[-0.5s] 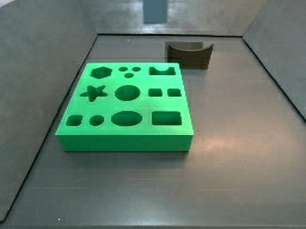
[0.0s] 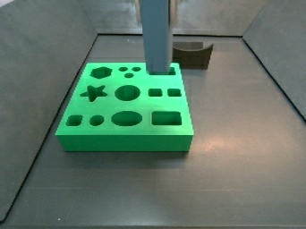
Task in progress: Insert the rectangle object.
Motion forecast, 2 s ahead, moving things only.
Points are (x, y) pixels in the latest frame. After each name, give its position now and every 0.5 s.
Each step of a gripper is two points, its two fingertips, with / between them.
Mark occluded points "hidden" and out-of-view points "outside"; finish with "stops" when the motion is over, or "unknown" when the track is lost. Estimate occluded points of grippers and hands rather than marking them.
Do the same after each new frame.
blue rectangular block: (157, 35) (154, 80) (156, 92) (159, 94) (162, 97)
robot gripper: (140, 23)/(173, 25) (144, 69)/(166, 77) (149, 80)/(163, 90) (154, 82)/(162, 94) (159, 84)/(160, 97)

